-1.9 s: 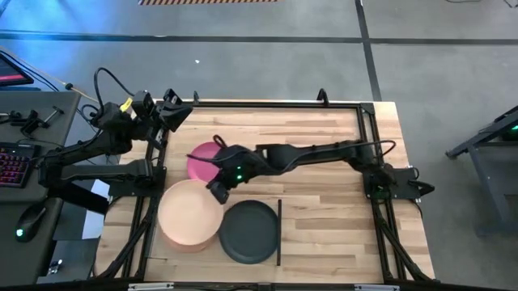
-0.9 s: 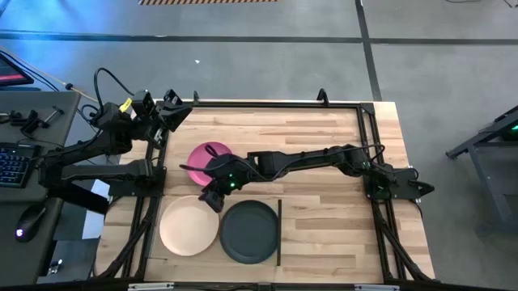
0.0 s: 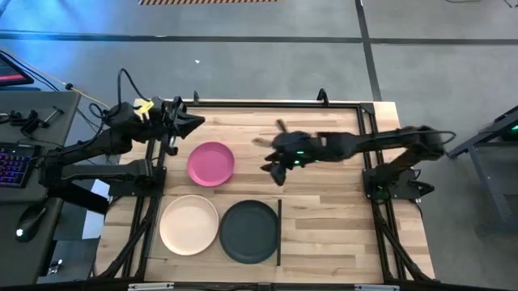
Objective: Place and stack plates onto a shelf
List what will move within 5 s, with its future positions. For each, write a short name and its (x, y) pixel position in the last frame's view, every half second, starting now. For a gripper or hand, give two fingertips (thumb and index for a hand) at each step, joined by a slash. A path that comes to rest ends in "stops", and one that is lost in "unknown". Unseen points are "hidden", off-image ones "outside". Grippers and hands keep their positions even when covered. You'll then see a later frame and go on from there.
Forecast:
pink plate: (210, 164) (210, 164) (210, 164) (210, 164) (210, 164) (210, 164) (212, 164) (222, 151) (233, 152) (244, 212) (247, 235)
robot's left gripper: (204, 119)/(204, 119) (217, 141)/(217, 141) (218, 144)/(218, 144) (222, 137)/(222, 138) (203, 143)/(210, 147) (191, 148)/(199, 152) (195, 153)/(200, 155) (204, 132)/(205, 133) (218, 127)/(218, 127) (231, 189)/(231, 189) (236, 206)/(236, 206)
robot's right gripper: (261, 167)/(264, 160) (265, 150)/(267, 143) (270, 143)/(270, 143) (281, 142)/(281, 142) (284, 143)/(284, 143) (285, 144)/(285, 144) (285, 144)/(285, 144) (285, 144)/(285, 144) (298, 129)/(298, 129) (301, 132)/(301, 132) (300, 136)/(300, 136)

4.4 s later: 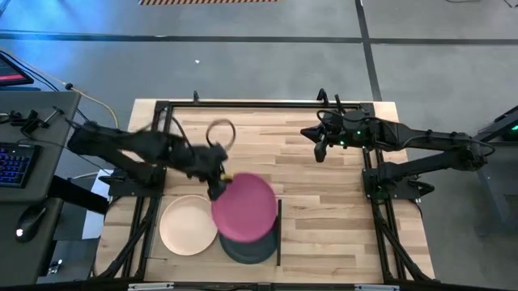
pink plate: (244, 207) (247, 234) stops
robot's left gripper: (231, 179)/(231, 179) (235, 207)/(235, 207) (239, 202)/(239, 205) (244, 185)/(245, 191) (225, 160)/(225, 161) (211, 142)/(211, 142) (201, 148)/(201, 148) (194, 155)/(194, 155) (201, 163)/(201, 163) stops
robot's right gripper: (300, 132)/(300, 132) (300, 135)/(300, 135) (300, 135)/(300, 135) (299, 140)/(299, 140) (297, 142)/(297, 142) (296, 140)/(296, 140) (296, 140)/(296, 140) (297, 143)/(297, 143) (303, 155)/(303, 155) (327, 154)/(327, 154) (328, 163)/(328, 163)

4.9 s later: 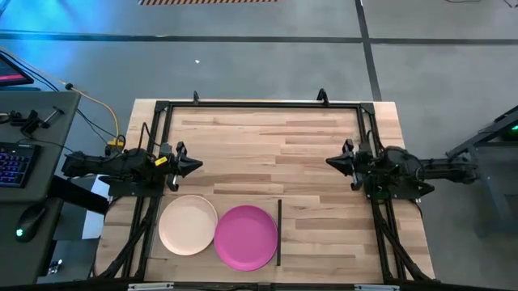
human hand: outside outside outside outside outside outside (12, 237)/(27, 217) (14, 224)/(28, 204) stops

